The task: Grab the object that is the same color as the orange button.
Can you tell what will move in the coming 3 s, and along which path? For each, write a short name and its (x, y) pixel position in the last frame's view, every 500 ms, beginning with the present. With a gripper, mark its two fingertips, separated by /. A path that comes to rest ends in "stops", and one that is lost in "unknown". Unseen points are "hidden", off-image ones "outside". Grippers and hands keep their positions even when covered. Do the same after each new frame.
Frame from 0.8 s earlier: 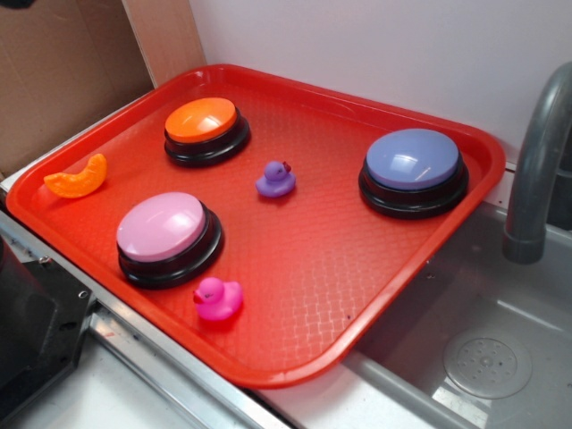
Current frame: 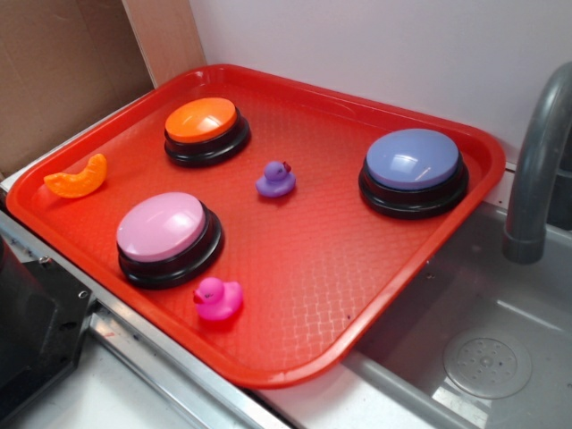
robot's right gripper: outside outside/(59, 13) (27, 38)/(37, 65) (54, 130)/(61, 152) (73, 166)/(82, 195) (75, 186)/(84, 212) (80, 191)/(86, 205)

